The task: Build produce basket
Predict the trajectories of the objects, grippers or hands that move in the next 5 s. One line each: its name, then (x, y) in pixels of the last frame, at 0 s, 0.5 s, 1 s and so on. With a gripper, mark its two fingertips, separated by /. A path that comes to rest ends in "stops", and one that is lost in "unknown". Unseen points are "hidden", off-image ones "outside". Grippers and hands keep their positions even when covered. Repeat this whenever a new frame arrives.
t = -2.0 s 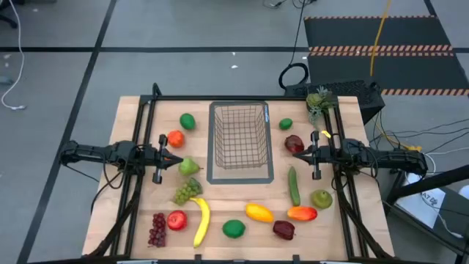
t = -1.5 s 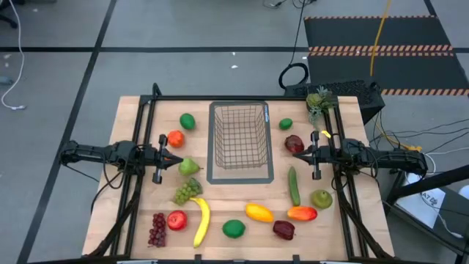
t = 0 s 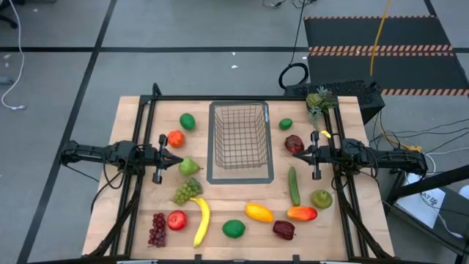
robot's left gripper: (183, 161)/(183, 162) (183, 161)/(183, 162) (183, 161)/(183, 162) (183, 161)/(183, 162) (182, 154)/(182, 154) (178, 138)/(178, 138) (176, 118)/(176, 118) (187, 110)/(187, 110) (190, 112)/(190, 113) (190, 113)/(190, 113) (190, 120)/(190, 120)
robot's right gripper: (292, 157)/(292, 157) (292, 157)/(292, 157) (292, 157)/(292, 157) (292, 157)/(292, 157) (292, 157)/(292, 157) (292, 157)/(292, 157) (292, 157)/(292, 157) (293, 154)/(293, 154) (305, 138)/(305, 138) (296, 118)/(296, 118) (283, 110)/(283, 110)

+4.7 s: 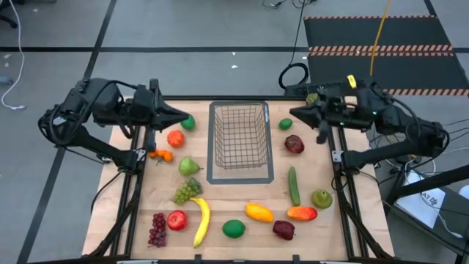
robot's left gripper: (190, 116)/(190, 117) (191, 120)/(191, 121) (203, 135)/(204, 136) (218, 165)/(219, 166) (200, 171)/(201, 172) (197, 167)/(198, 169) (182, 183)/(183, 191) (177, 167)/(175, 183) (194, 160)/(191, 177) (204, 160)/(202, 176) (206, 162)/(204, 177)
robot's right gripper: (289, 112)/(289, 112) (283, 110)/(283, 110) (286, 120)/(286, 120) (296, 134)/(296, 134) (293, 130)/(293, 130) (289, 128)/(289, 128) (279, 126)/(279, 126) (275, 132)/(275, 132) (275, 137)/(275, 137) (277, 136)/(277, 136) (281, 134)/(281, 134)

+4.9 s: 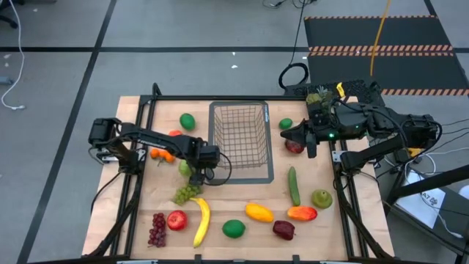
green pear: (189, 166) (188, 167) (187, 168) (185, 168) (181, 168) (177, 167) hidden hidden hidden hidden hidden
robot's left gripper: (204, 161)/(203, 176) (206, 159)/(205, 175) (200, 161)/(198, 176) (199, 165)/(197, 175) (199, 172)/(198, 175) (197, 172)/(196, 172) (198, 171)/(198, 171) (194, 173)/(194, 173) (176, 171)/(174, 174) (187, 172)/(178, 184) (189, 175)/(182, 183)

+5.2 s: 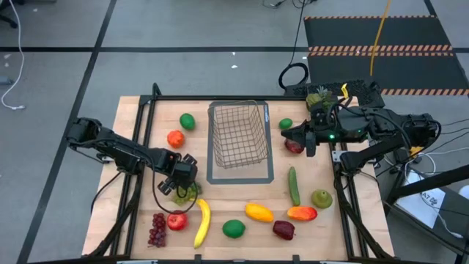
robot's left gripper: (187, 176)/(180, 183) (185, 178)/(181, 182) (182, 181)/(182, 181) (187, 179)/(187, 179) (196, 176)/(196, 176) (211, 166)/(211, 166) (212, 163)/(212, 163) (210, 185)/(208, 187) (205, 189)/(200, 195) (190, 178)/(186, 184) (197, 177)/(196, 179)
robot's right gripper: (281, 133)/(281, 133) (280, 128)/(280, 128) (275, 128)/(275, 128) (273, 128)/(273, 128) (273, 128)/(273, 128) (273, 128)/(273, 128) (277, 130)/(277, 130) (277, 132)/(277, 132) (278, 143)/(278, 143) (287, 143)/(287, 143) (289, 144)/(289, 144)

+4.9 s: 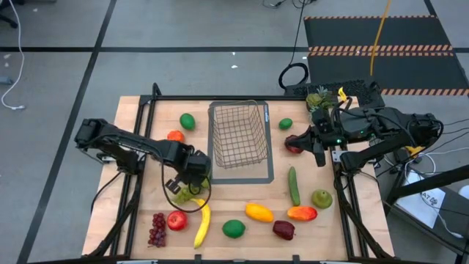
green pear: (200, 180) (202, 177) (198, 170) (192, 171) (185, 172) (188, 172) (188, 173) (189, 172) (188, 171) (187, 169) (184, 165)
robot's left gripper: (194, 177)/(192, 179) (202, 173)/(200, 175) (198, 161)/(197, 163) (194, 166)/(192, 168) (202, 173)/(196, 181) (200, 172)/(198, 178) (201, 175)/(198, 179) (200, 175)/(198, 179) (200, 170)/(194, 177) (194, 170)/(189, 175) (191, 166)/(189, 173)

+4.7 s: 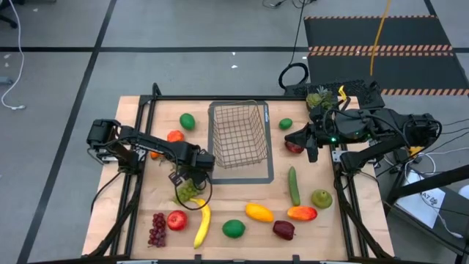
green pear: (186, 169) (182, 162) (182, 162) (183, 161) stops
robot's left gripper: (196, 170)/(190, 174) (185, 166)/(186, 172) (166, 167)/(170, 173) (160, 167)/(166, 175) (167, 169)/(172, 174) (170, 170)/(174, 174) (171, 168)/(175, 172) (172, 166)/(176, 171) (171, 167)/(175, 171) (172, 170)/(173, 171) (174, 170)/(174, 170)
robot's right gripper: (285, 138)/(285, 138) (285, 138)/(285, 138) (286, 138)/(286, 138) (285, 138)/(285, 138) (285, 138)/(285, 138) (281, 138)/(281, 138) (277, 141)/(277, 141) stops

